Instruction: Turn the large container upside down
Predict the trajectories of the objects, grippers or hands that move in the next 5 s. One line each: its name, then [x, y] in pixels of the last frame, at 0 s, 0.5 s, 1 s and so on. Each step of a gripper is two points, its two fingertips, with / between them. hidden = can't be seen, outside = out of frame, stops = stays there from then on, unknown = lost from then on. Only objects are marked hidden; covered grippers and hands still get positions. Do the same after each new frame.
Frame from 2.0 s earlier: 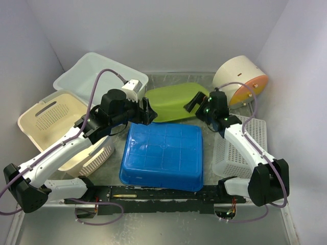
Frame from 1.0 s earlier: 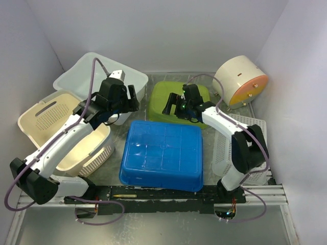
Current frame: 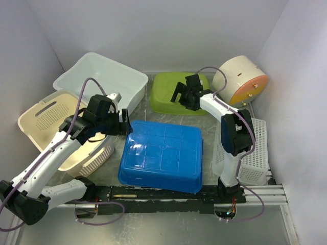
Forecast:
blue plastic tub: [161, 157] [161, 156] [163, 154] [165, 154] [165, 153] [163, 151] [167, 148] [176, 150] [184, 152] stops
small white perforated basket: [240, 149] [240, 149] [240, 149] [240, 149] [240, 149] [240, 149] [240, 149] [244, 150] [248, 150] stops
robot's left gripper: [118, 130]/[132, 130] [123, 141]/[136, 142] [142, 145]/[154, 146] [146, 144]/[159, 146] [126, 136]/[141, 135] [128, 144]/[142, 144] [132, 144]/[145, 144] [142, 146]/[155, 148] [149, 148]/[162, 150] [139, 123]/[155, 123] [82, 101]/[99, 93]
robot's right gripper: [171, 101]/[186, 107] [175, 96]/[190, 101] [189, 109]/[206, 114] [195, 118]/[213, 123] [192, 137]/[208, 144] [188, 132]/[203, 140] [191, 128]/[206, 136] [199, 128]/[216, 137] [204, 126]/[221, 134] [201, 111]/[217, 118] [198, 102]/[212, 111]

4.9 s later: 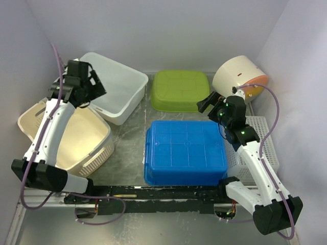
large cream perforated basket: [67, 133] [67, 133] [64, 136] [75, 115] [93, 92] [131, 82] [151, 79] [142, 99] [121, 125] [119, 130] [117, 135]
translucent white tub: [102, 88] [102, 88] [105, 87] [111, 83] [114, 81] stops
robot's left gripper: [86, 101]/[103, 93] [81, 111]/[94, 106] [90, 116]/[90, 115] [98, 106]/[99, 105] [105, 77]/[106, 77] [132, 70]/[133, 70] [137, 71]/[137, 70] [127, 92]/[127, 92] [118, 117]/[118, 116] [118, 122]/[118, 121] [106, 133]/[120, 128]
robot's right gripper: [198, 103]/[213, 111] [197, 100]/[212, 109] [196, 102]/[212, 110] [193, 101]/[208, 108] [187, 98]/[201, 105] [200, 80]/[211, 86] [199, 85]/[194, 87] [176, 104]/[170, 100] [151, 119]/[148, 120] [147, 123]/[147, 126] [150, 132]/[143, 126]

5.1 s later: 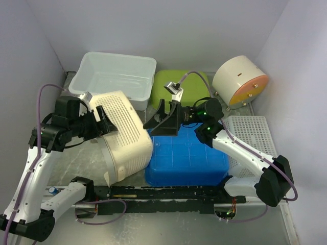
large cream perforated basket: [117, 137] [113, 137] [111, 137] [110, 138] [109, 138] stops
robot's left gripper: [102, 133]/[117, 128] [85, 131]/[102, 126] [80, 133]/[94, 129] [81, 134]/[88, 132] [81, 134]/[87, 131] [78, 134]/[89, 129] [78, 134]/[82, 132] [70, 137]/[75, 136] [71, 132]/[81, 129] [71, 132]/[78, 129] [69, 133]/[76, 131]
robot's right gripper: [150, 132]/[143, 126] [139, 126]/[141, 122] [132, 126]/[138, 126] [129, 127]/[130, 127] [126, 127]/[126, 126] [127, 123]/[134, 124] [123, 127]/[126, 127] [116, 128]/[117, 129] [106, 136]/[104, 134] [110, 127]/[113, 124] [113, 127]/[120, 126]

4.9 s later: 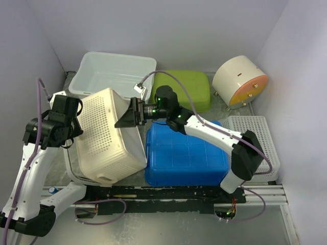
large cream perforated basket: [107, 138] [109, 138] [108, 139] [105, 139] [106, 139] [102, 140] [102, 140] [100, 140] stops
robot's left gripper: [69, 133]/[76, 130] [69, 134]/[75, 132] [66, 125]/[74, 122] [53, 112]/[70, 104] [74, 115]/[87, 110] [78, 120]/[90, 115] [73, 129]/[83, 124] [68, 133]/[75, 128] [77, 141]/[82, 136] [73, 129]/[84, 121] [69, 117]/[83, 110]
robot's right gripper: [115, 125]/[121, 125] [101, 132]/[106, 127] [92, 132]/[96, 128] [84, 132]/[86, 128] [90, 135]/[96, 128] [130, 144]/[142, 136] [130, 140]/[144, 139] [131, 138]/[132, 138] [132, 135]/[138, 136] [130, 152]/[141, 149] [123, 153]/[131, 157]

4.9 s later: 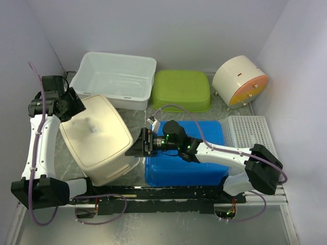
large cream perforated basket: [99, 140] [99, 140] [97, 136] [92, 135] [92, 135] [92, 135] [92, 135] [92, 135] [96, 137] [99, 139] [100, 139]
robot's left gripper: [69, 117]/[82, 109] [71, 127]/[84, 120] [82, 139]/[92, 133] [92, 146]/[101, 140] [98, 149]/[107, 144] [101, 148]/[109, 143] [103, 146]/[111, 142] [106, 144]/[115, 140] [118, 144]/[127, 141] [124, 138]/[135, 134] [87, 94]/[101, 87]
robot's right gripper: [125, 153]/[134, 155] [121, 148]/[129, 159] [127, 129]/[130, 142] [129, 111]/[133, 124] [141, 105]/[146, 117] [143, 106]/[150, 118] [133, 113]/[141, 125] [123, 119]/[130, 130] [130, 109]/[137, 121] [150, 103]/[158, 113] [127, 112]/[139, 116]

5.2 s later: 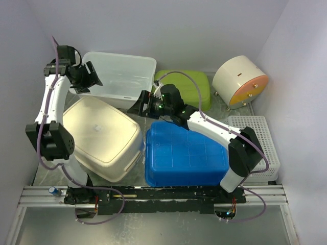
large cream perforated basket: [100, 139] [100, 147] [101, 151] [98, 149] [92, 144] [92, 140] stops
translucent white tub: [113, 80] [113, 80] [113, 80] [113, 80] [113, 80] [113, 80] [113, 79] [124, 73] [134, 66] [126, 61] [118, 62]
robot's left gripper: [90, 91]/[102, 84] [86, 102]/[99, 97] [82, 98]/[98, 94] [119, 92]/[134, 92] [125, 87]/[140, 87] [141, 80]/[154, 81] [147, 96]/[150, 96] [144, 73]/[148, 73] [127, 57]/[129, 55] [119, 47]/[119, 44] [103, 55]/[103, 53]
robot's right gripper: [128, 112]/[140, 115] [135, 111]/[148, 116] [148, 103]/[161, 109] [134, 144]/[144, 141] [125, 134]/[135, 131] [185, 97]/[201, 100] [186, 106]/[203, 111] [183, 109]/[199, 113] [181, 110]/[197, 115] stops

